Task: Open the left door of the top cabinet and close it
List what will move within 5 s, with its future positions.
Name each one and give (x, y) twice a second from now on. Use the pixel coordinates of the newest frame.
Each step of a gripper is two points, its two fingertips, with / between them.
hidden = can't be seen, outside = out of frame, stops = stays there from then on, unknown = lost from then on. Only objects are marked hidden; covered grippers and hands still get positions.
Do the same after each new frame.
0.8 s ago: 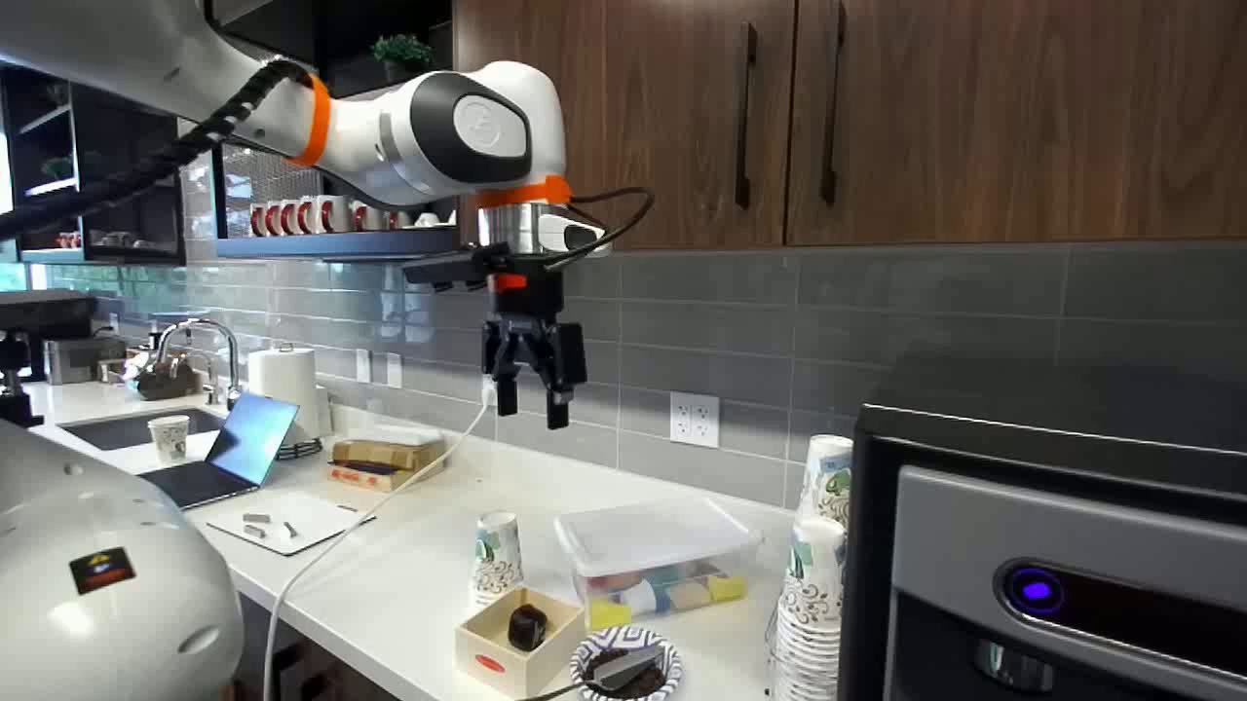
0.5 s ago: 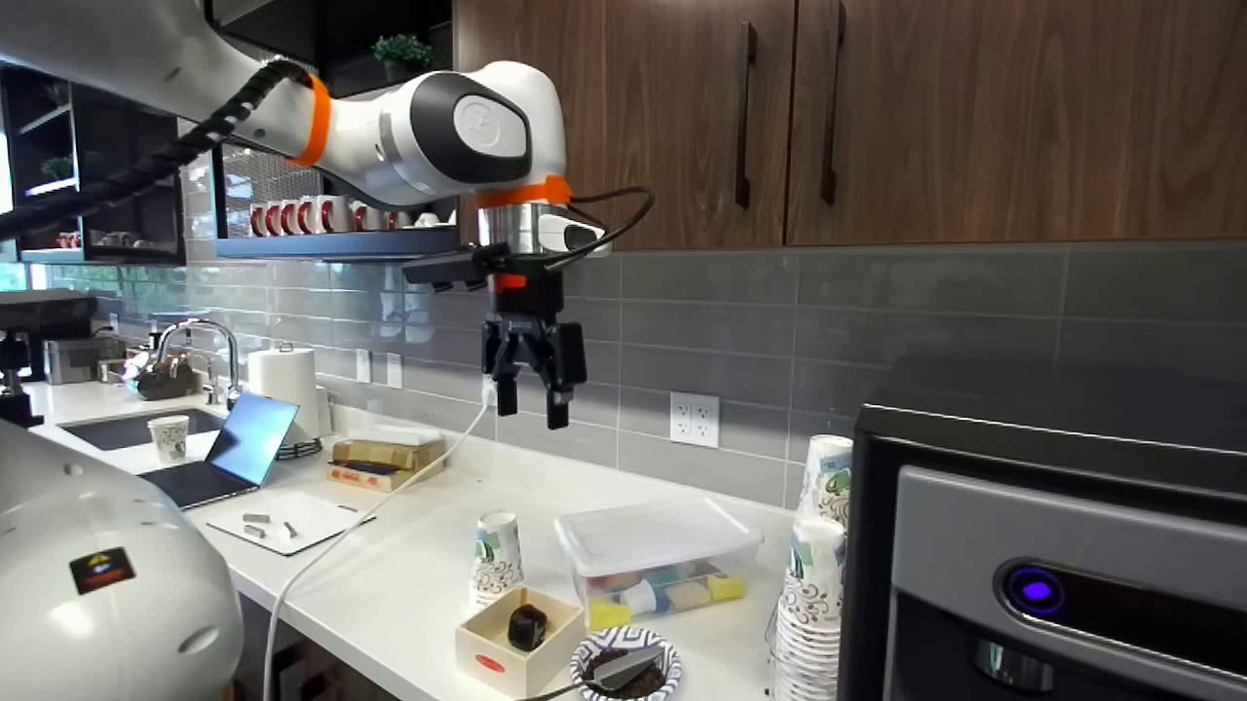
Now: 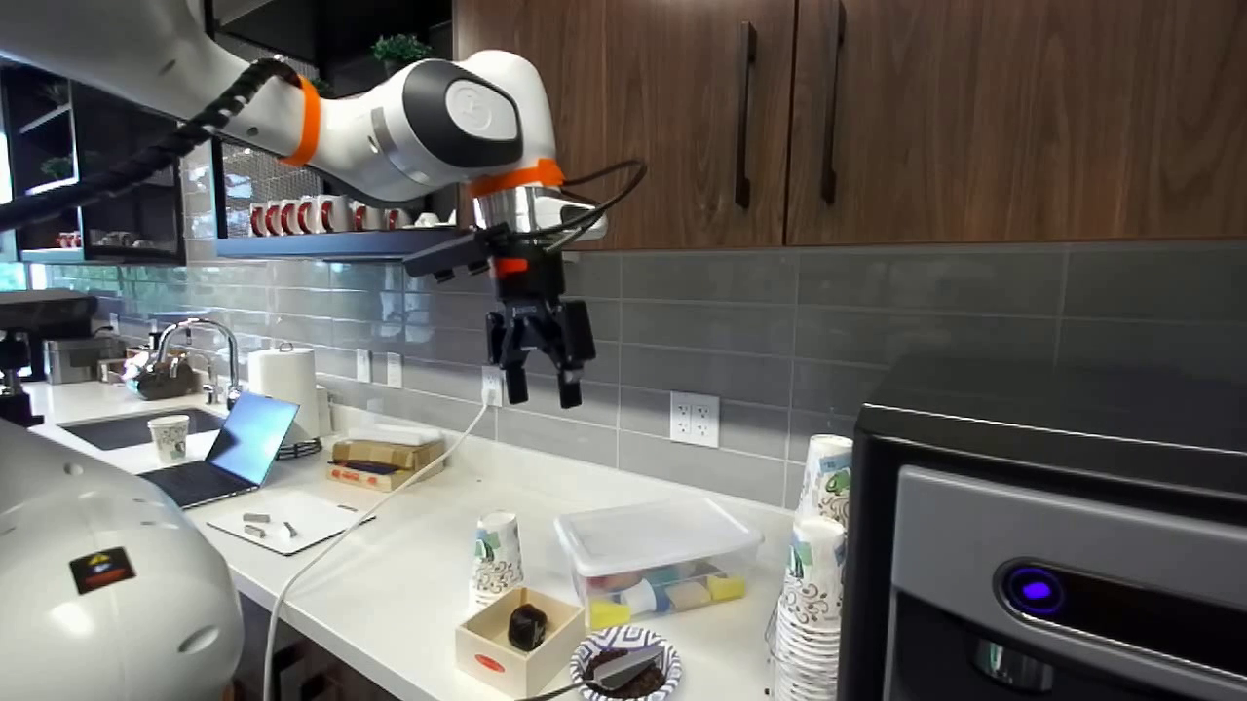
brown wooden cabinet door with black handle: (623, 121) (623, 121) (623, 121) (623, 121) (623, 121) (623, 121) (623, 121) (623, 121) (623, 121) (617, 120) (596, 117)
gripper: (572, 408)/(522, 405) (624, 268)/(576, 300) (677, 139)/(636, 189) (721, 70)/(692, 127) (736, 32)/(715, 93) (764, 21)/(742, 83) (760, 49)/(737, 105) (765, 53)/(742, 107) (785, 40)/(760, 95) (770, 35)/(749, 90) outside/(710, 65)

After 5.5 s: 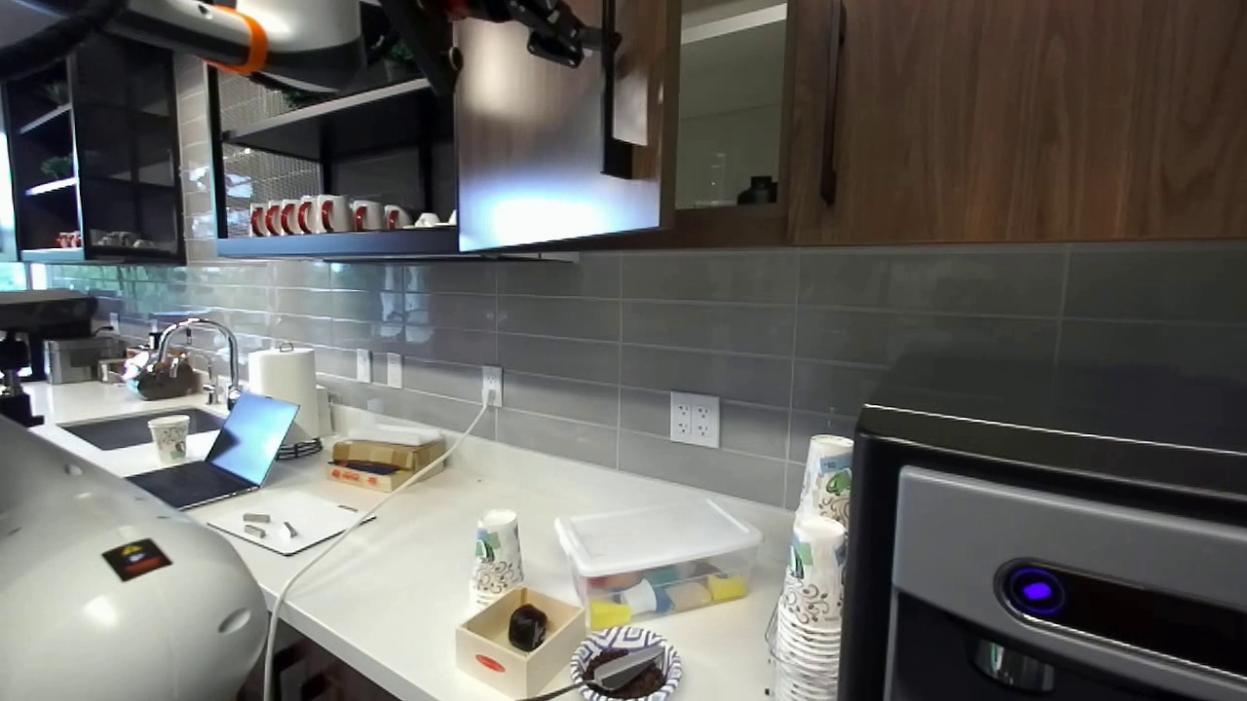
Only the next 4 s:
brown wooden cabinet door with black handle: (563, 115) (544, 113) (546, 113) (548, 113) (557, 114) (583, 117) (604, 119) (623, 121) (623, 121)
gripper: outside/(620, 36) outside/(554, 43) outside/(541, 55) outside/(559, 54) outside/(612, 60) outside/(644, 56) outside/(698, 63) (742, 17)/(710, 77) (712, 24)/(685, 82)

